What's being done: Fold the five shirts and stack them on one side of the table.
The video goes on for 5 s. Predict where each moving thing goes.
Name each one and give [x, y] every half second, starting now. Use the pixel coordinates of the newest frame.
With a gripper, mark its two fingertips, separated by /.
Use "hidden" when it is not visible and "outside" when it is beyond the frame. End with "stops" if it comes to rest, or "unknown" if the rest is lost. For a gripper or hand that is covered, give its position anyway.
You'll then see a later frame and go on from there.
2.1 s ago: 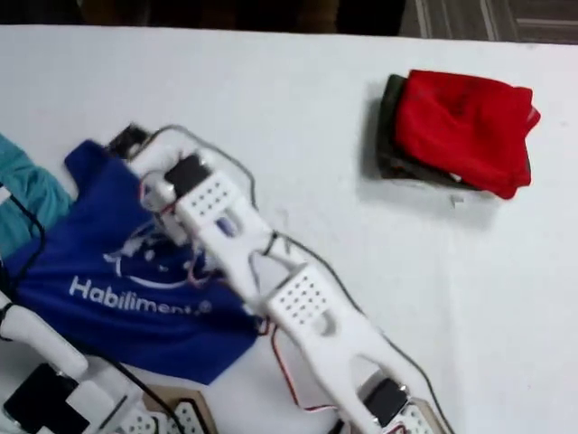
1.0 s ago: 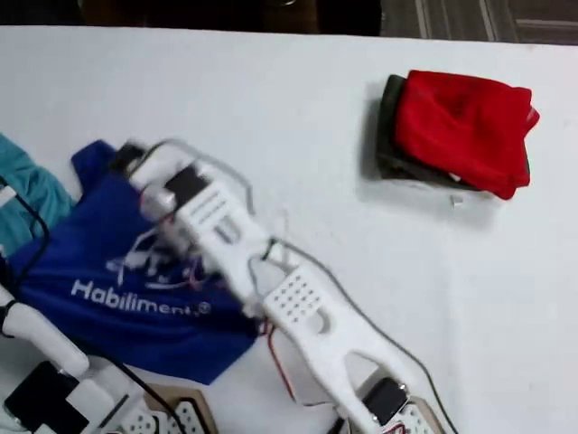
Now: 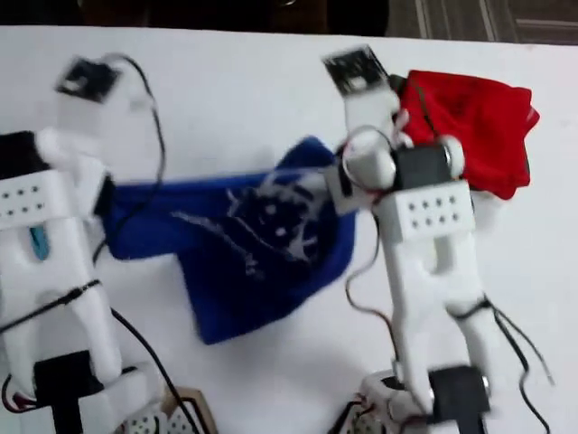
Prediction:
blue printed T-shirt: [242, 240] [266, 261] [275, 269] [275, 269] [273, 269] [268, 265] [252, 249] [221, 203] [230, 203] [266, 251] [264, 255]
left gripper: [101, 202]/[107, 207] [137, 257]/[143, 262] [152, 279]/[157, 285] [150, 281]/[155, 286] [140, 282]/[145, 287] [128, 274]/[133, 280] [108, 231]/[114, 237] [66, 159]/[71, 165] [85, 194]/[90, 200] [141, 282]/[146, 288] [139, 278]/[155, 288]
right gripper: [340, 172]/[348, 168] [349, 258]/[358, 253] [331, 244]/[349, 234] [295, 181]/[323, 167] [262, 192]/[278, 183] [240, 193]/[248, 187] [263, 153]/[271, 148] [284, 73]/[293, 70] [330, 76]/[340, 72] [360, 206]/[369, 203] [362, 219]/[371, 217]

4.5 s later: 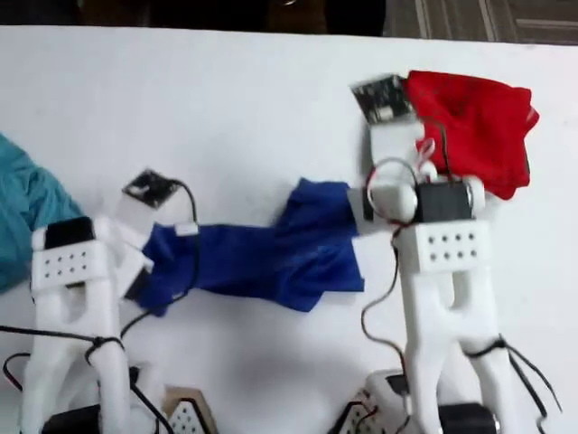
blue printed T-shirt: [266, 251] [264, 255] [262, 258] [260, 258] [252, 235] [251, 231] [250, 232] [249, 232] [248, 232] [246, 232] [244, 237]
left gripper: [141, 282]/[146, 288] [139, 278]/[155, 288] [138, 273]/[164, 289] [134, 257]/[157, 278] [137, 189]/[147, 199] [143, 172]/[157, 185] [141, 197]/[158, 213] [136, 228]/[156, 246] [130, 247]/[154, 266] [133, 235]/[150, 250] [143, 264]/[150, 271]
right gripper: [360, 206]/[369, 203] [362, 219]/[371, 217] [364, 232]/[373, 230] [364, 235]/[373, 232] [361, 233]/[370, 230] [360, 232]/[369, 229] [359, 237]/[368, 235] [357, 245]/[366, 242] [356, 250]/[365, 248] stops

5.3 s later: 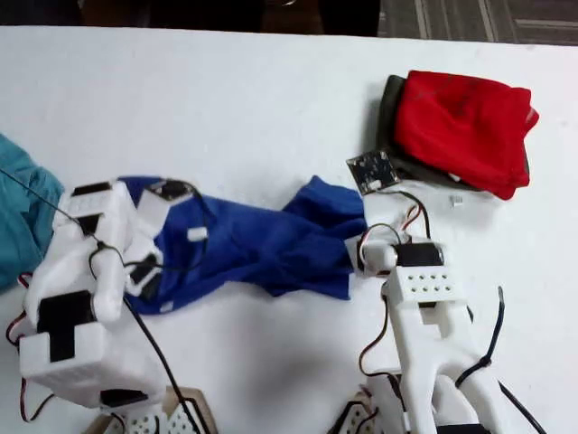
blue printed T-shirt: [241, 244] [237, 248] [232, 251] [240, 244] [253, 231] stops
left gripper: [144, 291]/[152, 298] [137, 292]/[153, 308] [130, 294]/[154, 317] [157, 272]/[167, 282] [156, 213]/[163, 220] [149, 195]/[161, 207] [144, 214]/[168, 237] [150, 222]/[174, 251] [147, 225]/[173, 252] [145, 227]/[172, 252] [138, 222]/[165, 249]
right gripper: [356, 250]/[365, 248] [356, 250]/[365, 248] [356, 250]/[365, 248] [355, 250]/[364, 248] [354, 241]/[363, 239] [353, 227]/[362, 224] stops

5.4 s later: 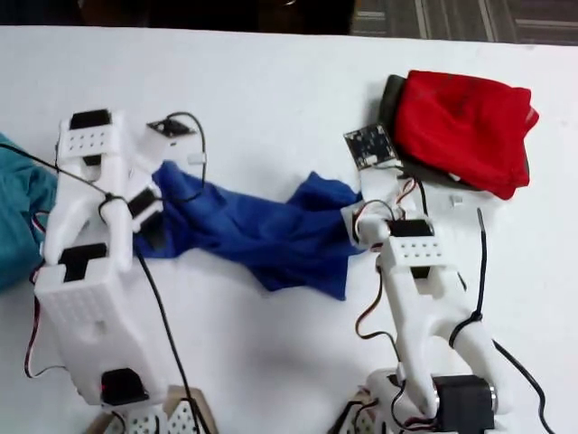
blue printed T-shirt: [252, 229] [252, 229] [252, 229] [256, 230] [256, 227] [261, 211] [268, 188] [269, 183] [275, 198] [291, 226] [288, 241]
left gripper: [133, 219]/[159, 247] [127, 232]/[153, 256] [128, 227]/[155, 250] [149, 225]/[159, 235] [147, 212]/[154, 218] [121, 187]/[128, 194] [85, 170]/[92, 176] [45, 172]/[55, 177] [16, 183]/[30, 186] [6, 188]/[22, 192] [13, 183]/[27, 186]
right gripper: [352, 223]/[361, 221] [352, 223]/[361, 221] [352, 223]/[361, 221] [352, 223]/[361, 221] [352, 224]/[361, 221] [366, 170]/[375, 168] [397, 98]/[409, 95] [441, 72]/[460, 69] [494, 94]/[521, 89] [541, 145]/[565, 138] [535, 157]/[552, 152]

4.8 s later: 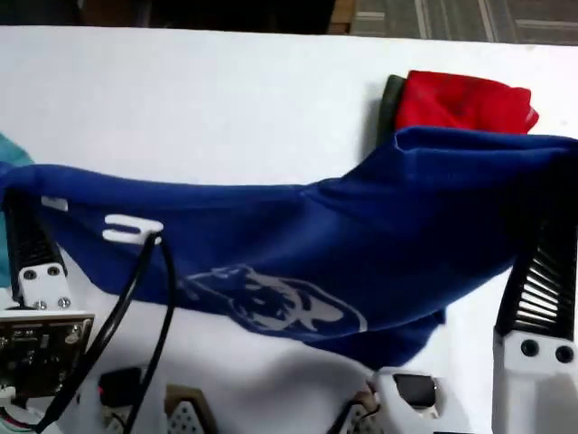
blue printed T-shirt: [294, 242] [279, 240] [264, 237] [253, 230] [249, 223] [253, 241] [255, 254] [260, 269] [262, 275] stops
left gripper: [0, 189]/[15, 192] [33, 174]/[45, 178] [65, 159]/[75, 164] [91, 137]/[98, 143] [106, 119]/[112, 126] [122, 156]/[128, 163] [122, 193]/[129, 199] [129, 248]/[135, 254] [132, 278]/[138, 284] [125, 293]/[133, 301] [105, 267]/[127, 285]
right gripper: [558, 169]/[576, 164] [500, 140]/[516, 135] [441, 110]/[455, 106] [388, 83]/[400, 80] [350, 77]/[360, 74] [338, 137]/[347, 134] [346, 178]/[355, 176] [355, 250]/[364, 247] [357, 297]/[365, 292] [357, 309]/[366, 304] [355, 306]/[377, 292]

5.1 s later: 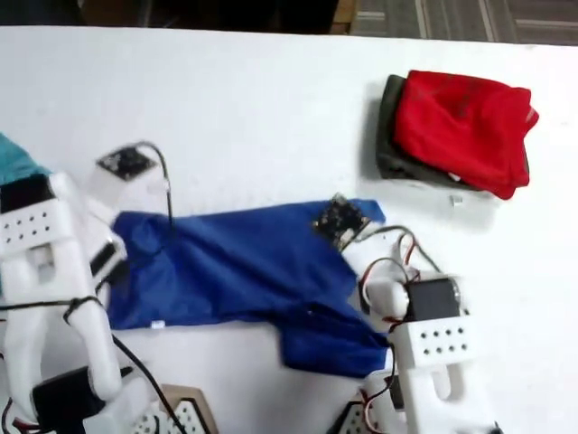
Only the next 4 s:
blue printed T-shirt: [258, 278] [258, 278] [258, 278] [250, 247] [245, 232] stops
left gripper: [100, 259]/[126, 280] [126, 238]/[153, 258] [123, 236]/[146, 255] [116, 213]/[128, 225] [103, 192]/[117, 204] [97, 205]/[119, 221] [109, 242]/[132, 260] [113, 262]/[137, 279] [118, 281]/[142, 297]
right gripper: [355, 305]/[380, 288] [335, 244]/[363, 230] [333, 226]/[356, 215] [324, 186]/[337, 180] [321, 160]/[337, 153] [325, 146]/[349, 136] [319, 166]/[342, 155] [301, 223]/[322, 209] [282, 279]/[302, 264]

